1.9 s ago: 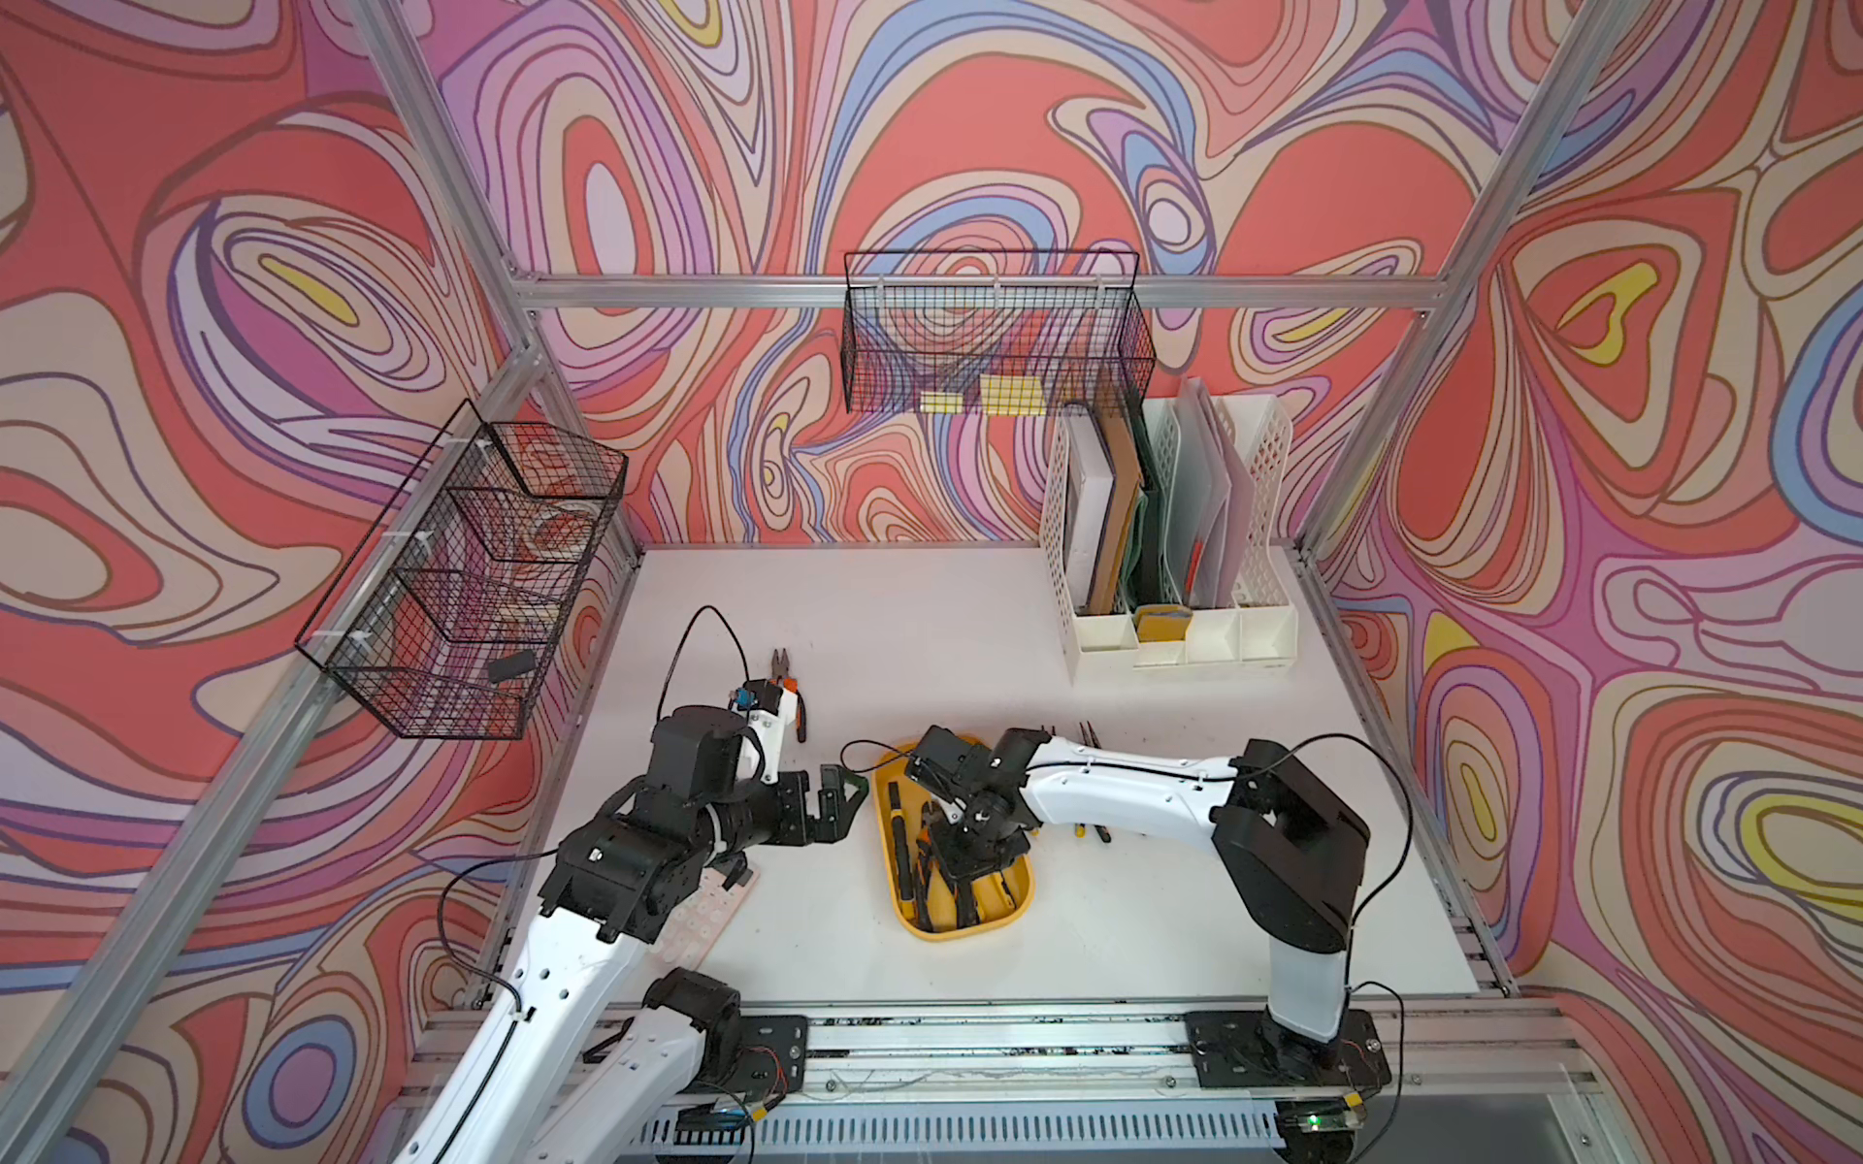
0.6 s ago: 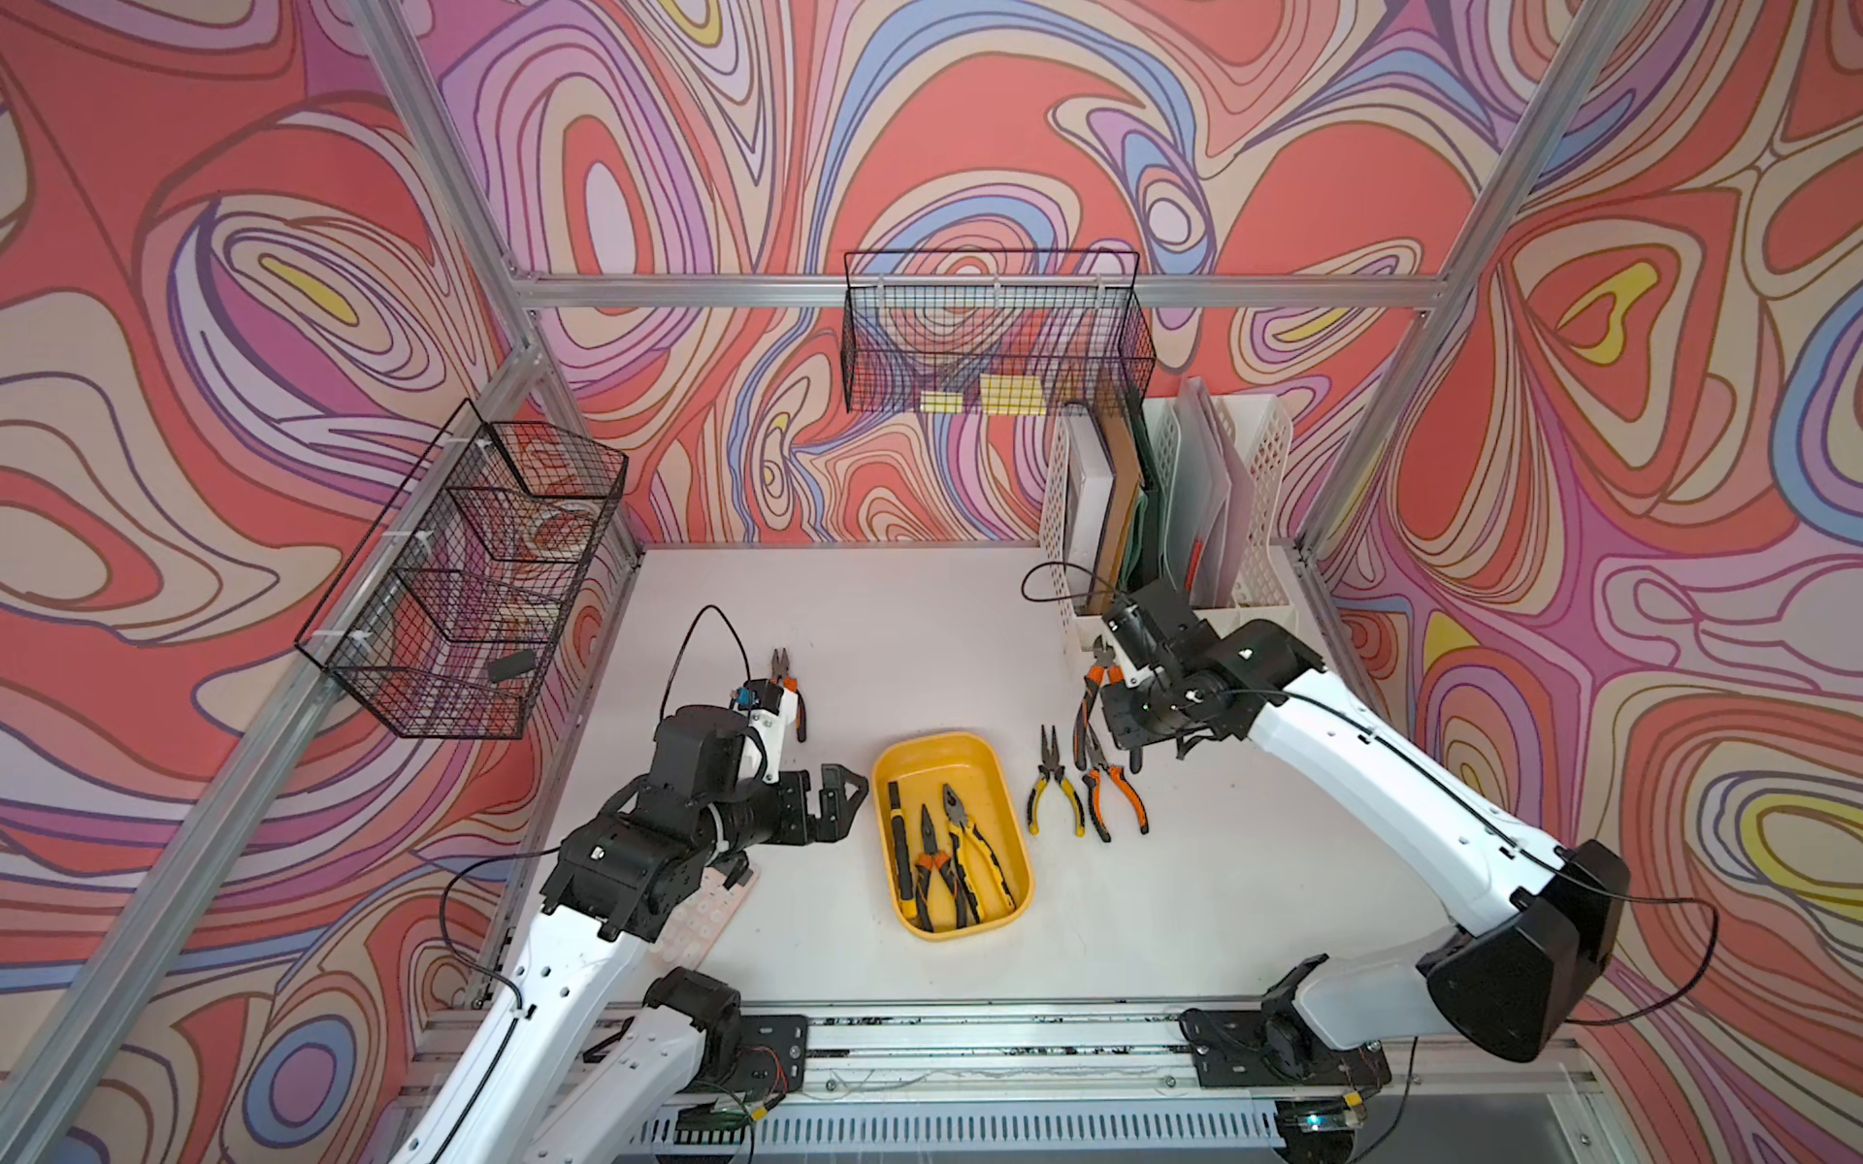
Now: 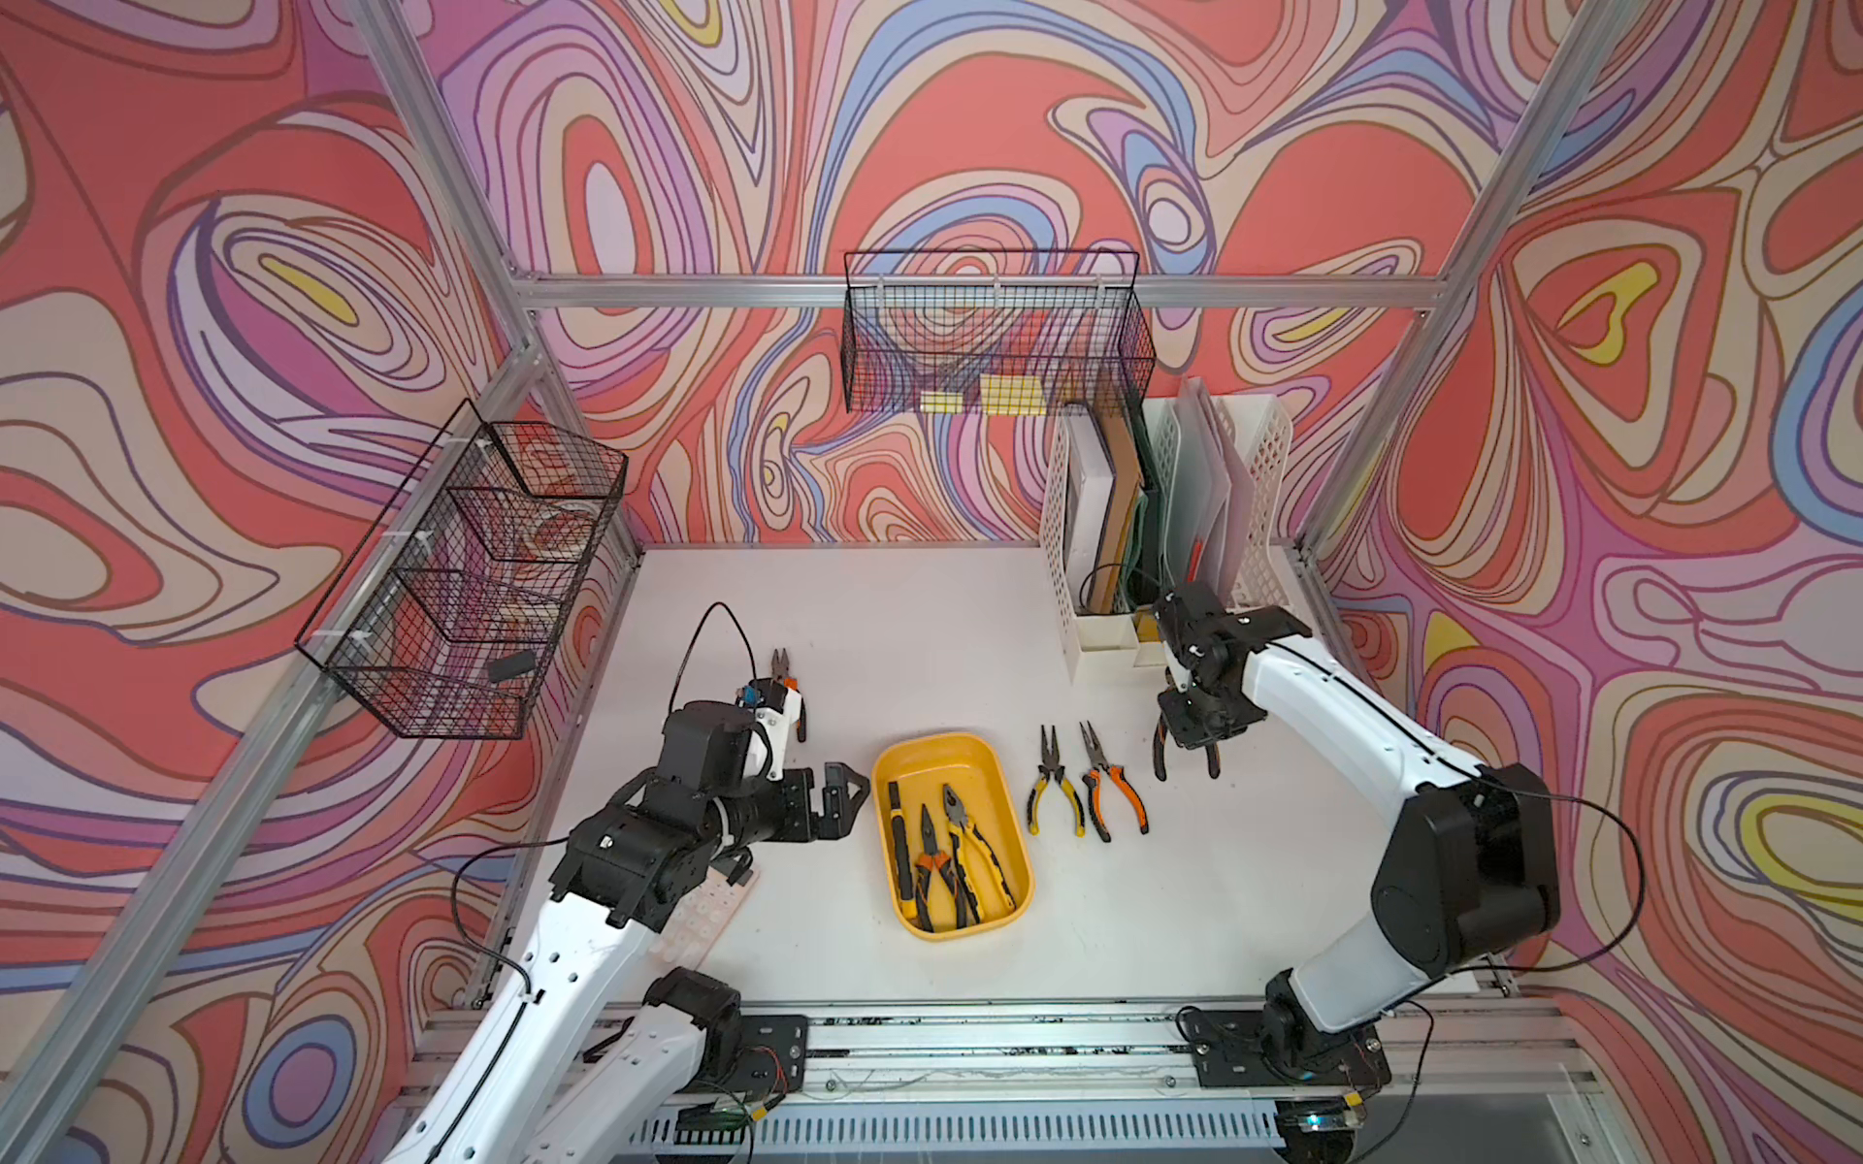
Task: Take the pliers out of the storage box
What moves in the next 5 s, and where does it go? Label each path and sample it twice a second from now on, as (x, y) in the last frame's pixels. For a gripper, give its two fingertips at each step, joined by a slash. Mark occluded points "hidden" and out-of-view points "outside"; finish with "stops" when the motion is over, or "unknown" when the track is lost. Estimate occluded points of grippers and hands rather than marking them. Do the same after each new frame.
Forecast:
robot's left gripper: (796, 787)/(868, 787) (796, 787)/(868, 787) (795, 787)/(867, 786) (791, 786)/(863, 784) (796, 805)/(867, 799) (828, 851)/(892, 849) (889, 833)/(952, 838) (888, 837)/(942, 845) (899, 838)/(939, 847) (883, 837)/(916, 846) (897, 839)/(921, 847)
robot's right gripper: (1199, 734)/(1210, 730) (1188, 767)/(1199, 762) (1187, 769)/(1198, 765) (1188, 768)/(1222, 755) (1184, 713)/(1254, 712) (1158, 755)/(1219, 761) stops

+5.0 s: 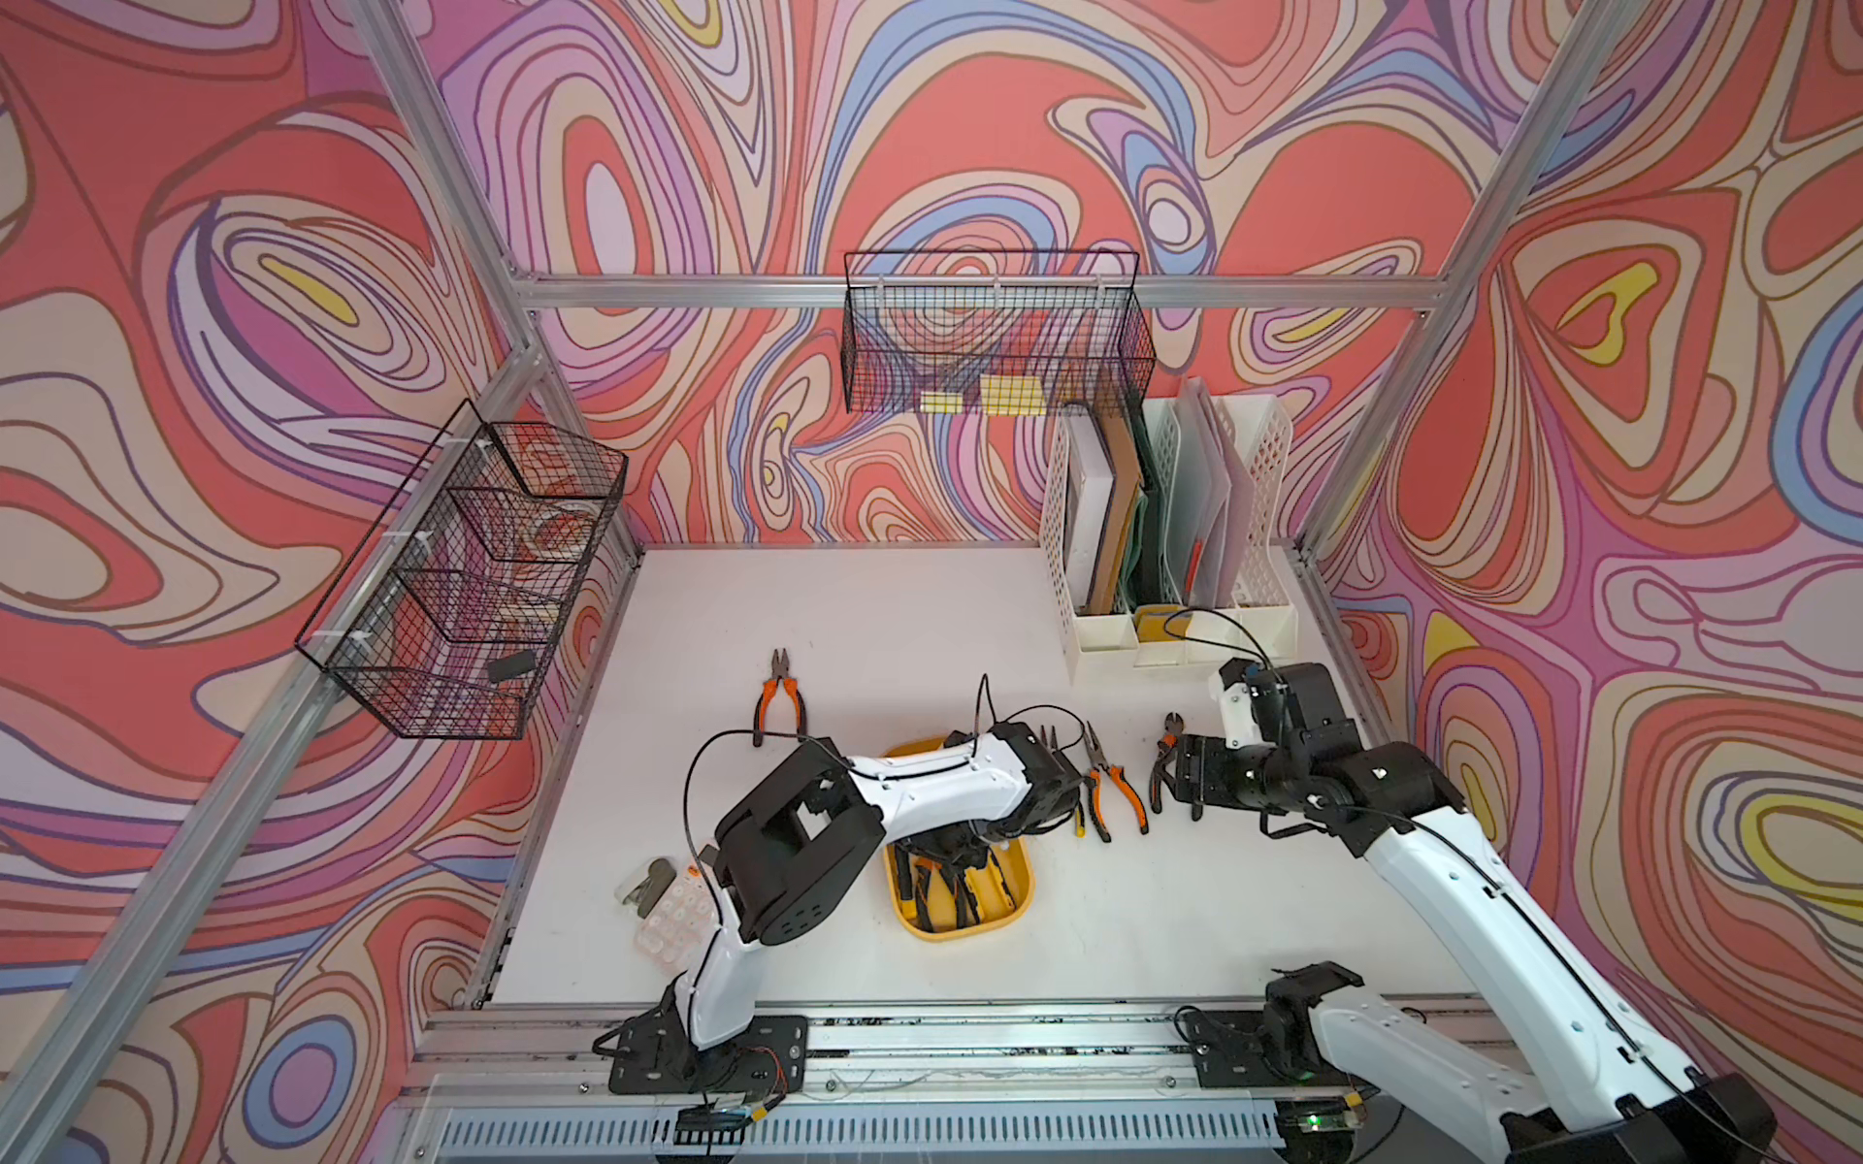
yellow and black combination pliers: (899, 838) (899, 838) (899, 838) (899, 838) (899, 832) (910, 797) (887, 729) (857, 683) stops
robot's left gripper: (897, 839)/(921, 847) (892, 833)/(914, 843) (891, 835)/(911, 845) (892, 839)/(908, 848) (895, 839)/(900, 842) (905, 801)/(914, 804) (865, 713)/(877, 717) (838, 661)/(849, 663) (848, 676)/(858, 678) (840, 672)/(850, 673) (816, 675)/(845, 676)

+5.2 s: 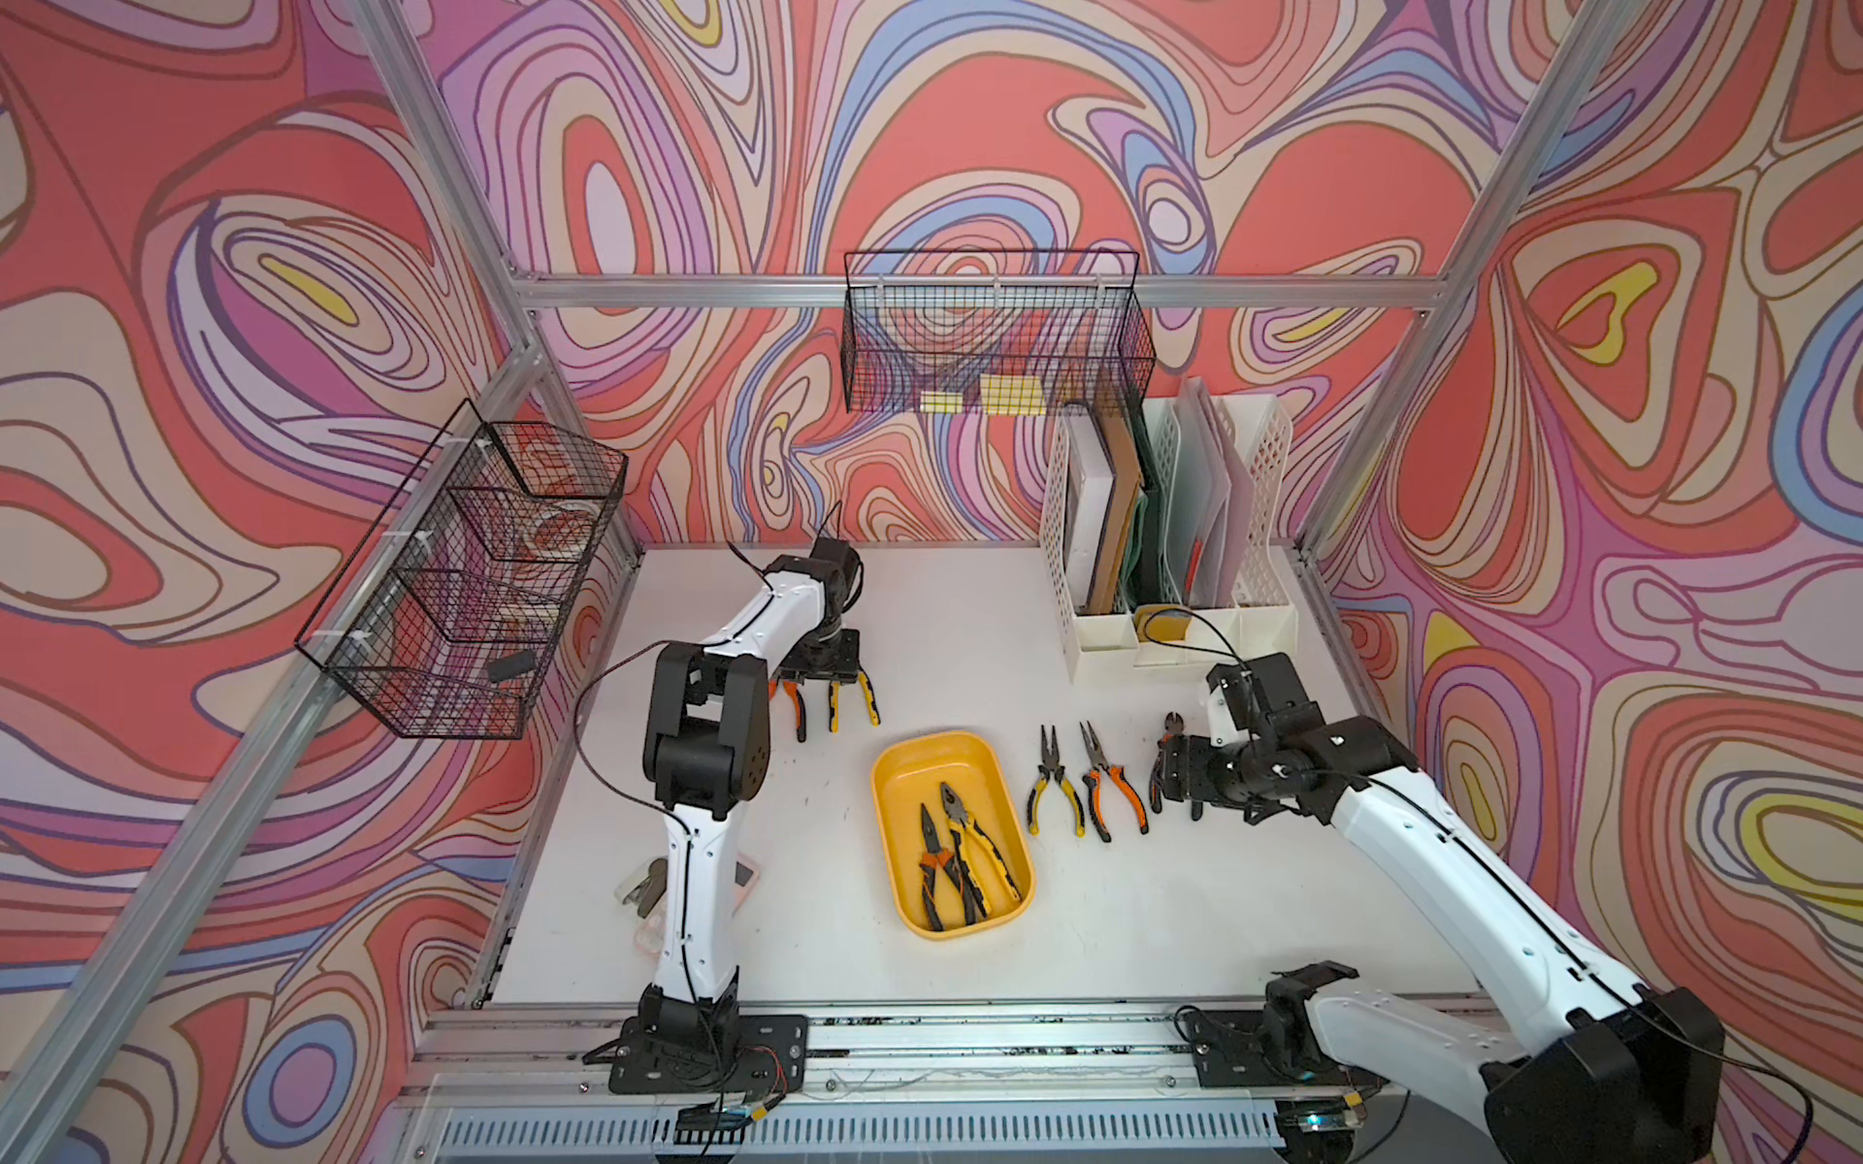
yellow and black pliers: (972, 838) (972, 838) (972, 838) (972, 838) (972, 838) (972, 838) (972, 838) (972, 838) (974, 838) (975, 838) (975, 797)
robot's left gripper: (805, 678)/(844, 680) (790, 699)/(841, 691) (820, 762)/(876, 758) (813, 783)/(868, 781) (807, 784)/(864, 784) stops
robot's right gripper: (1156, 776)/(1214, 784) (1147, 773)/(1204, 782) (1060, 775)/(1112, 774) (970, 818)/(1011, 803) (959, 831)/(987, 816) (962, 837)/(987, 821) (960, 837)/(984, 823) (968, 827)/(995, 806) (978, 854)/(1000, 832) (977, 845)/(986, 837) (971, 780)/(982, 773)

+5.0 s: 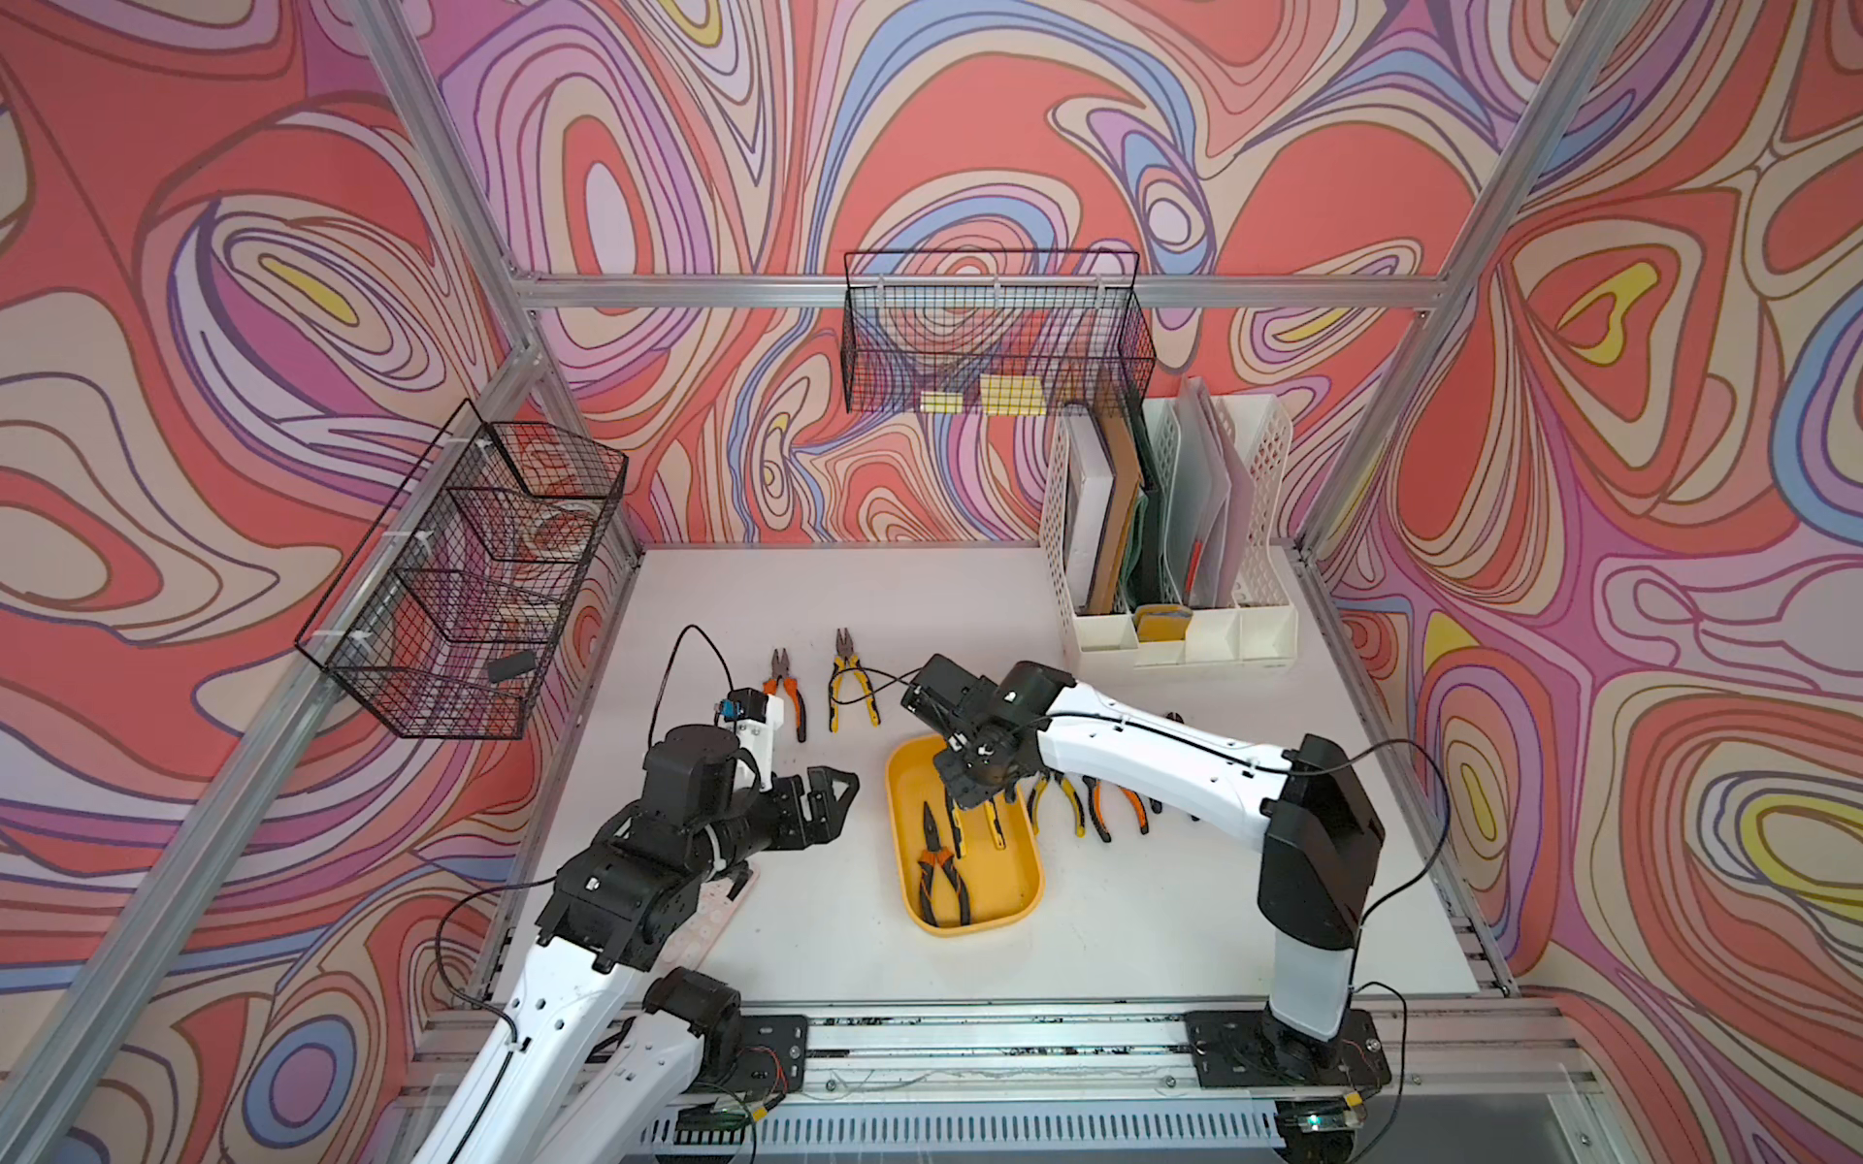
yellow and black pliers: (975, 797) (1016, 652) (999, 664) (991, 648) stops
robot's left gripper: (798, 787)/(857, 782) (800, 788)/(858, 783) (803, 791)/(862, 785) (808, 796)/(866, 789) (809, 797)/(866, 790) (810, 800)/(867, 791) (839, 810)/(893, 811) (880, 868)/(934, 875) (905, 876)/(957, 884) (911, 867)/(961, 878) (923, 868)/(967, 876)
robot's right gripper: (971, 780)/(982, 774) (1017, 636)/(1028, 632) (1004, 650)/(1013, 647) (990, 634)/(1001, 631) (984, 629)/(1027, 614) (1021, 604)/(1075, 590) (1091, 744)/(1145, 740) (1117, 780)/(1171, 778) stops

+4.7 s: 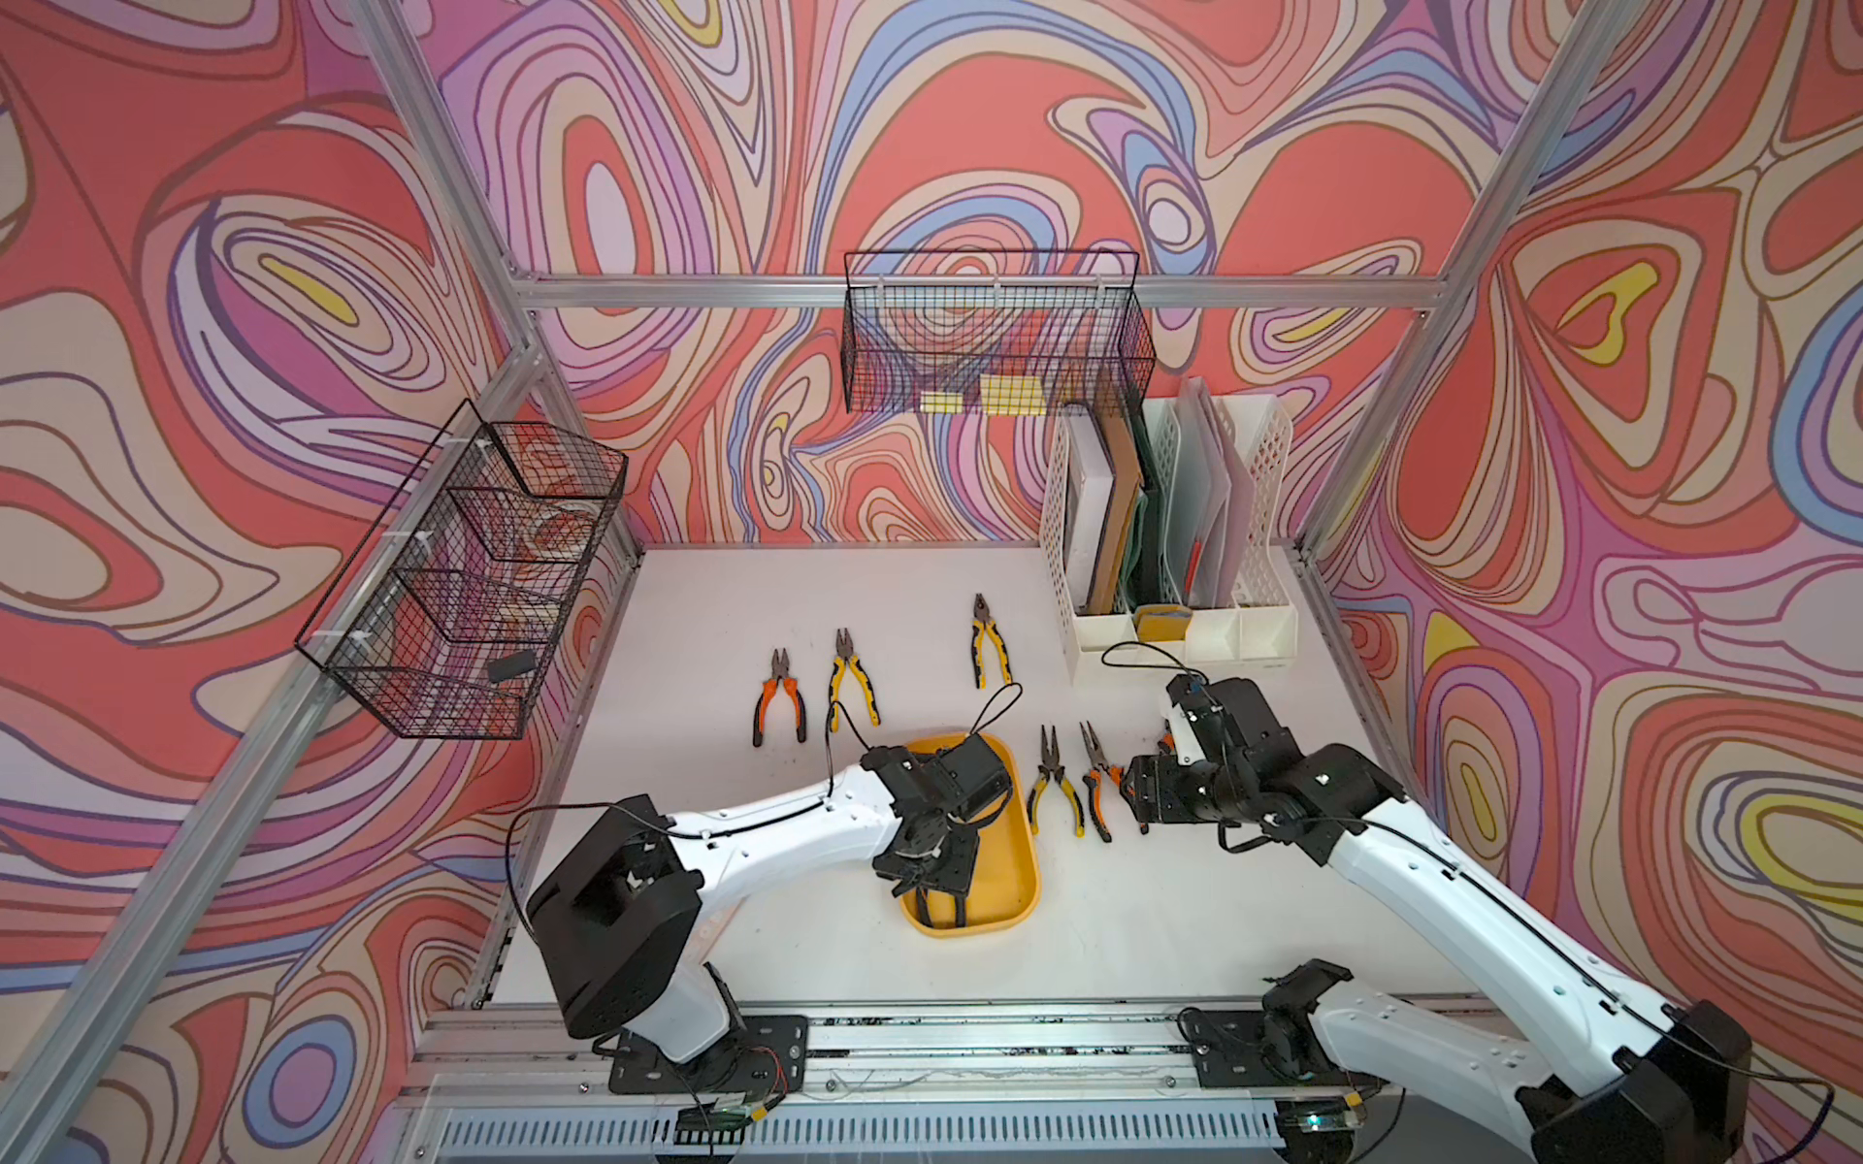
black and orange needle-nose pliers: (940, 867) (940, 867) (940, 867) (942, 867) (943, 858) (940, 821) (871, 766) (815, 785) (821, 804) (827, 823) (830, 829)
robot's left gripper: (913, 868)/(960, 878) (938, 873)/(975, 875) (938, 892)/(967, 889) (948, 891)/(972, 888) (957, 888)/(970, 886) (960, 827)/(974, 828) (865, 746)/(880, 747) (814, 826)/(828, 824) (833, 851)/(846, 848) stops

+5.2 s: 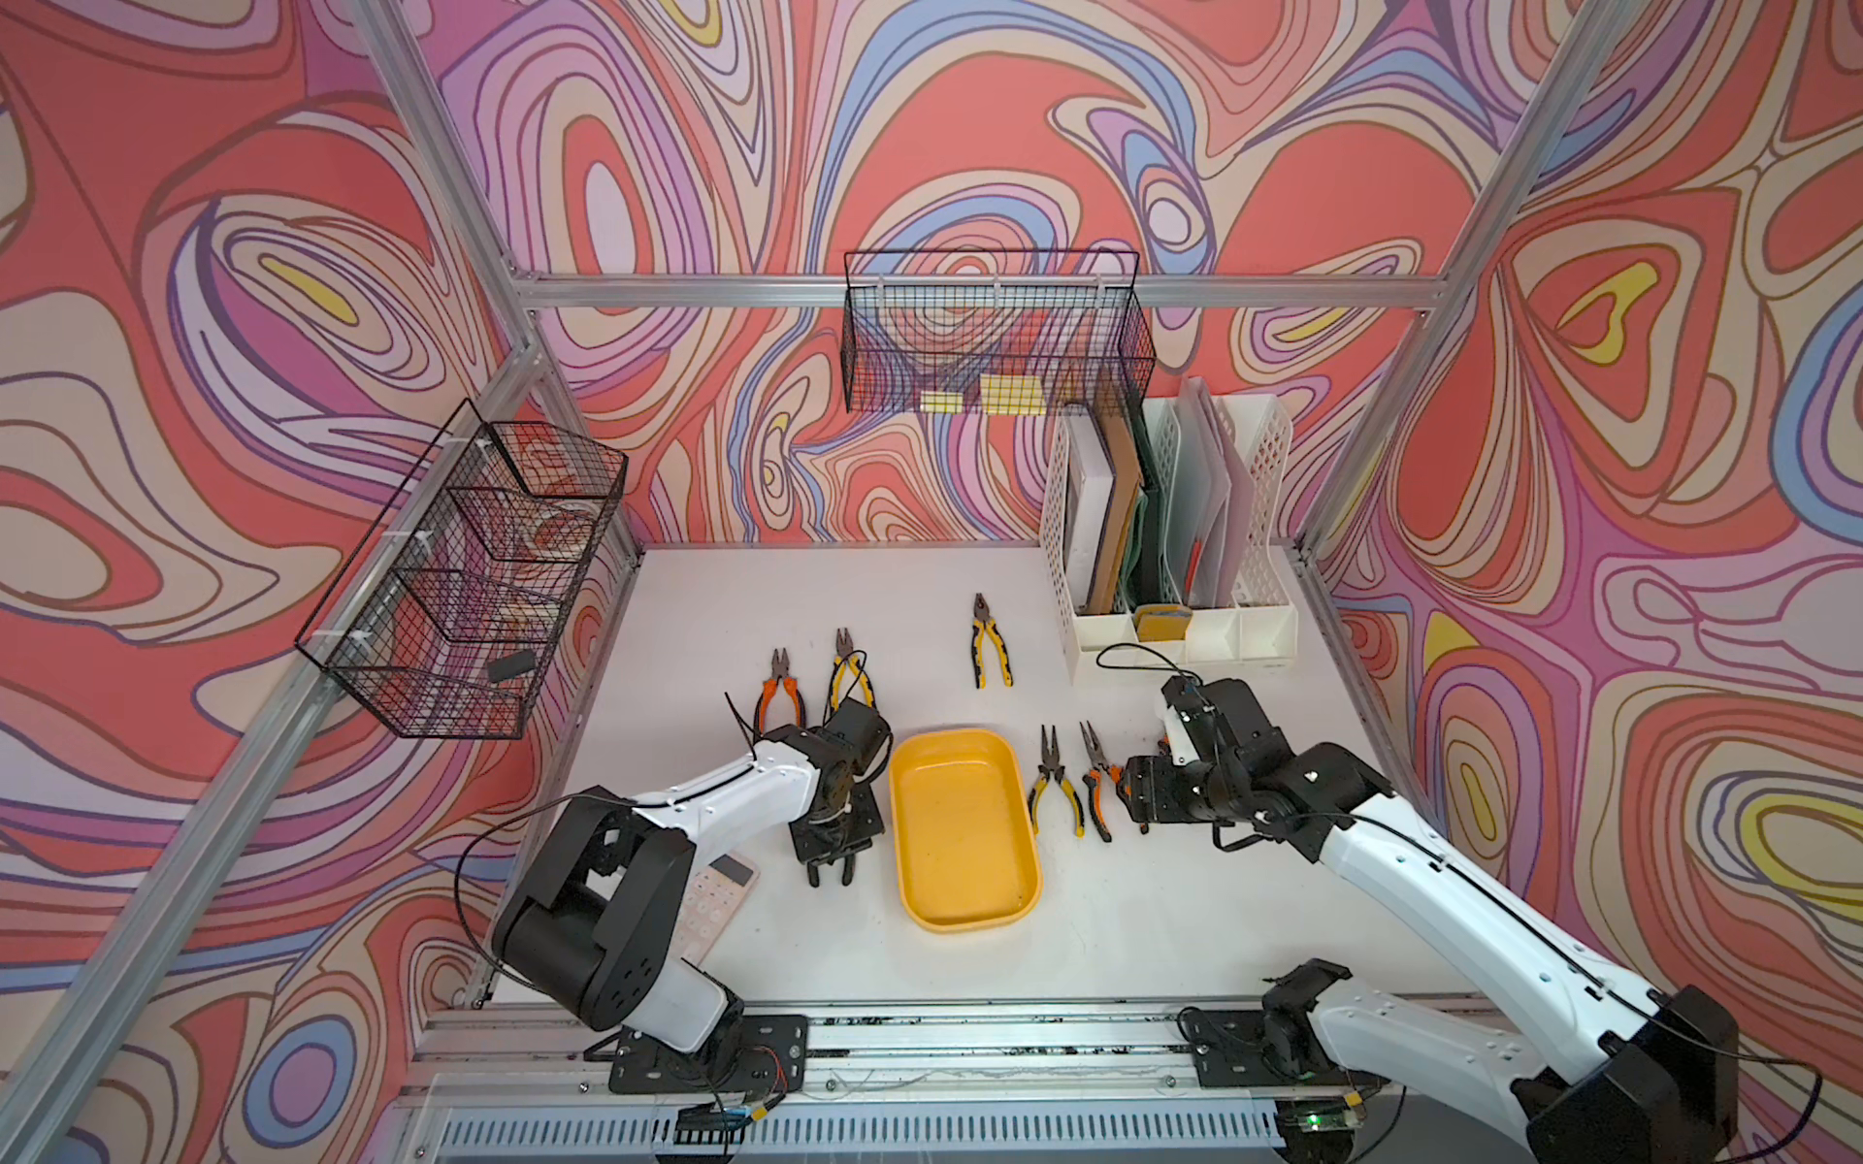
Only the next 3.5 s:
robot's left gripper: (842, 851)/(857, 845) (831, 827)/(870, 813) (824, 728)/(865, 725) (734, 710)/(820, 722) (707, 709)/(788, 702) (680, 728)/(756, 714) (702, 704)/(775, 696) (704, 705)/(776, 698)
robot's right gripper: (1119, 789)/(1173, 788) (1119, 789)/(1173, 788) (1125, 738)/(1180, 736) (1185, 690)/(1269, 679) (1179, 688)/(1256, 702) (1177, 684)/(1251, 692) (1196, 657)/(1266, 668) (1183, 668)/(1251, 676)

